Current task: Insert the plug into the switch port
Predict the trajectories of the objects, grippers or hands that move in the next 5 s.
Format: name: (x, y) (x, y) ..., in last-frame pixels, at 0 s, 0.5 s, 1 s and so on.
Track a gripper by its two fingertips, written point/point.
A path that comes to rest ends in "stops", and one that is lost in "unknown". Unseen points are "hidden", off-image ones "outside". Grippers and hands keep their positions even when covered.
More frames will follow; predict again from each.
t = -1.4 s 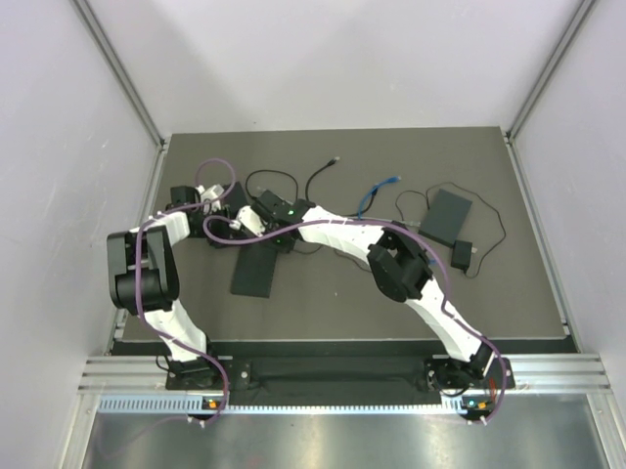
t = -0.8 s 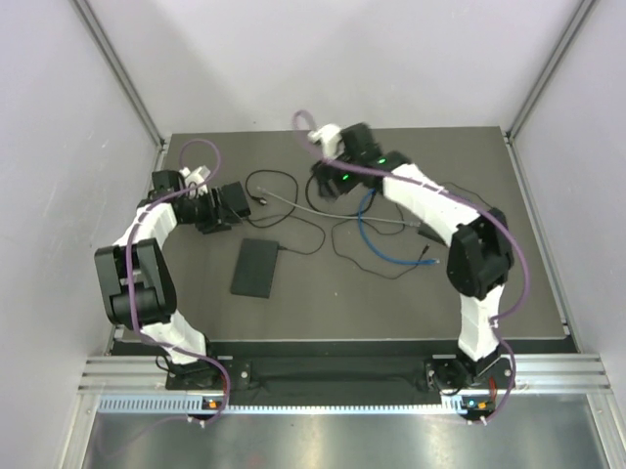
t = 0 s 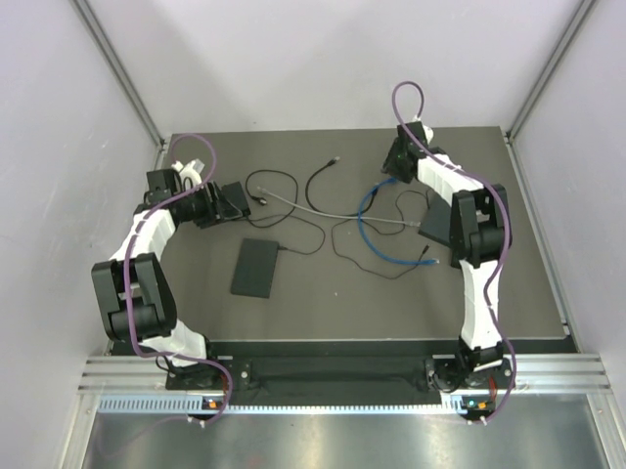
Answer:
blue ethernet cable: (382, 233) (388, 232) (394, 231) (398, 227) (394, 224) (380, 258) (378, 272) (375, 263) (375, 242) (369, 252) (354, 287)
robot's left gripper: (228, 218)/(240, 213) (228, 220)/(240, 214) (227, 220)/(239, 213) (230, 188)/(240, 186) (273, 178)/(279, 199) (324, 193)/(321, 226) (347, 224)/(338, 247) (343, 247)/(343, 247) (318, 196)/(319, 197) (325, 241)/(325, 241) (326, 255)/(326, 255)
robot's right gripper: (386, 171)/(396, 176) (381, 176)/(391, 182) (377, 180)/(377, 180) (373, 157)/(373, 157) (375, 190)/(375, 190) (365, 238)/(365, 238) (353, 253)/(353, 253) (346, 252)/(346, 251) (399, 176)/(413, 153) (381, 188)/(391, 165) (351, 224)/(352, 207)

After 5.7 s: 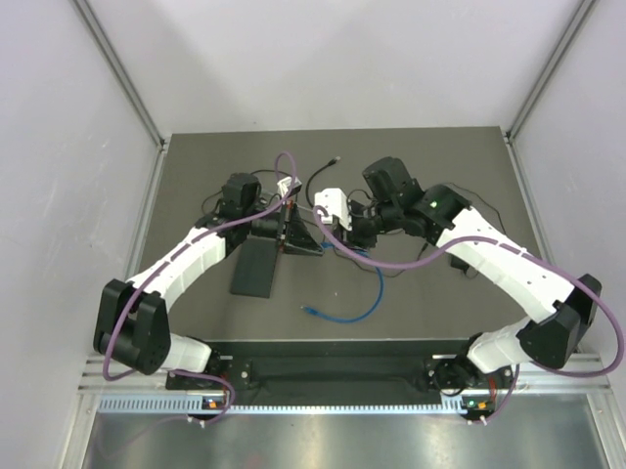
blue ethernet cable: (352, 286) (353, 284) (348, 286) (322, 307) (308, 315) (302, 316) (301, 315) (302, 314) (302, 313) (305, 312) (307, 310)
robot's left gripper: (323, 251)/(324, 251) (323, 249)/(324, 248) (310, 244)/(313, 236) (233, 234)/(243, 226) (233, 259)/(244, 250) (235, 259)/(247, 251) (239, 256)/(250, 249) (242, 247)/(253, 243) (247, 244)/(256, 241) (249, 243)/(258, 240) (251, 240)/(260, 238)
robot's right gripper: (336, 246)/(336, 235) (329, 243)/(329, 238) (327, 241)/(327, 241) (316, 257)/(316, 257) (297, 264)/(297, 264) (292, 262)/(292, 262) (292, 259)/(292, 259) (292, 257)/(292, 257) (295, 255)/(295, 255) stops

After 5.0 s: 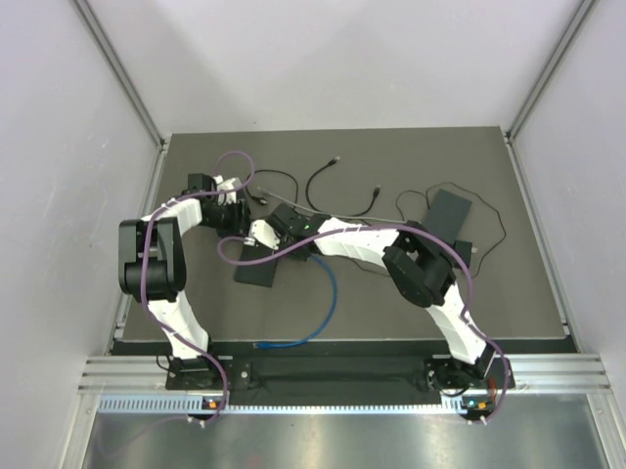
blue ethernet cable: (307, 310) (308, 310) (308, 310) (308, 310) (308, 311) (312, 309) (317, 308) (321, 307) stops

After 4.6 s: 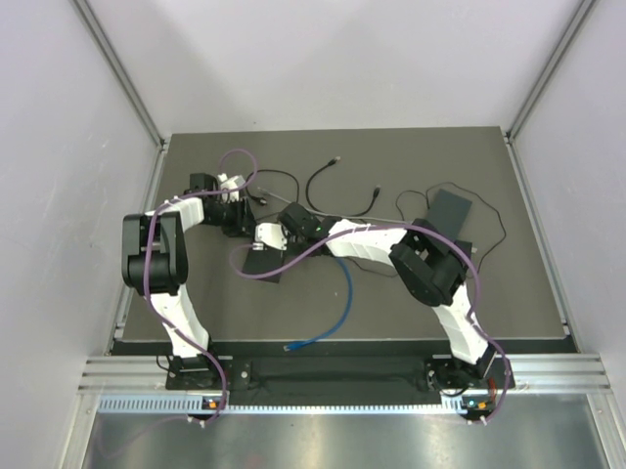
black ethernet cable: (336, 194) (336, 194) (336, 194) (336, 194) (336, 193) (335, 186) (342, 177) (364, 164) (373, 182) (373, 183) (374, 198)
black network switch: (265, 253) (261, 254) (253, 257) stops
robot's left gripper: (258, 237)/(265, 236) (256, 238)/(263, 237) (243, 241)/(253, 238) (242, 197)/(254, 195) (306, 176)/(317, 180) (310, 172)/(310, 172) (308, 136)/(308, 136) (327, 123)/(327, 123) (346, 145)/(346, 145) (344, 147)/(344, 147) (345, 151)/(345, 151)
robot's right gripper: (300, 245)/(300, 245) (297, 248)/(297, 248) (285, 253)/(286, 239) (308, 202)/(323, 175) (374, 178)/(400, 167) (385, 178)/(410, 169) (385, 164)/(409, 156) (380, 114)/(392, 112) (353, 123)/(362, 122) (353, 128)/(359, 128) (347, 135)/(347, 135)

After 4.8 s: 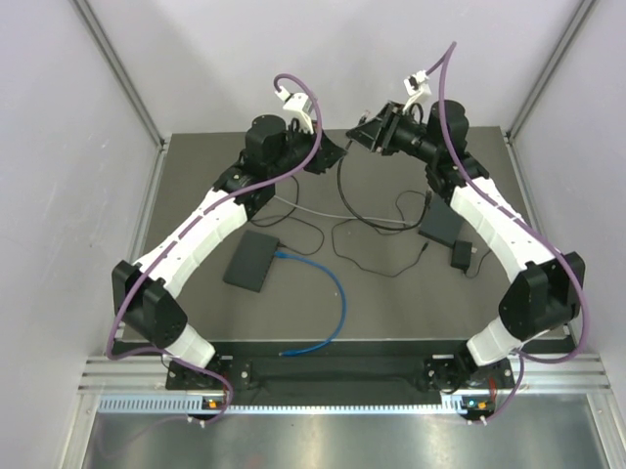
black ethernet cable: (373, 189) (376, 216) (370, 240) (361, 252) (348, 262) (321, 266) (309, 259) (306, 266) (303, 282) (307, 294) (312, 301)
robot's left gripper: (345, 150)/(345, 150) (316, 149)/(327, 153) (309, 183)/(314, 193) (320, 209)/(322, 219) (320, 216)/(320, 216) (293, 229)/(293, 229) (288, 236)/(288, 236) (274, 216)/(274, 216) (273, 225)/(273, 225) (284, 252)/(284, 252) (294, 236)/(294, 236)
robot's right gripper: (347, 133)/(354, 133) (343, 162)/(343, 162) (322, 230)/(322, 230) (317, 238)/(317, 238) (313, 242)/(311, 241) (329, 175)/(332, 167) (321, 216)/(329, 201) (325, 280)/(328, 271) (324, 289)/(324, 289) (335, 265)/(341, 257) (305, 249)/(309, 240)

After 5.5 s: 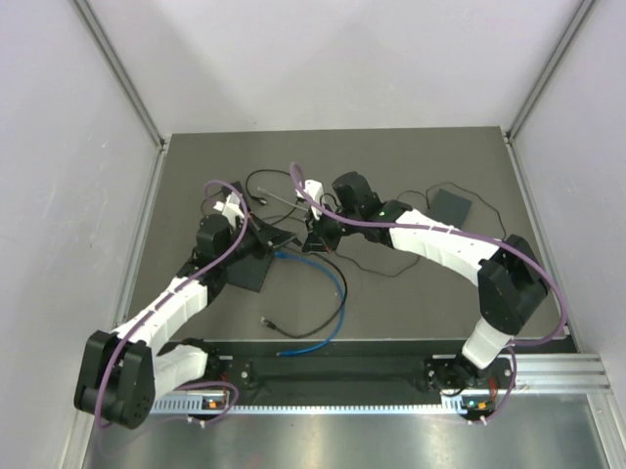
black ethernet cable: (315, 297) (314, 294) (313, 307) (310, 317) (308, 317) (307, 317) (308, 316) stops
robot's left gripper: (295, 235)/(295, 235) (244, 238)/(257, 218) (231, 250)/(246, 243) (233, 257)/(248, 249) (235, 256)/(249, 248) (236, 256)/(250, 247) (240, 256)/(253, 247) (241, 256)/(254, 248) (233, 252)/(245, 246) (235, 253)/(239, 252) (236, 252)/(239, 251)
robot's right gripper: (302, 248)/(302, 248) (298, 252)/(298, 252) (295, 275)/(295, 275) (289, 274)/(289, 274) (288, 271)/(288, 271) (288, 269)/(288, 269) (286, 272)/(286, 272) (287, 268)/(287, 268) stops

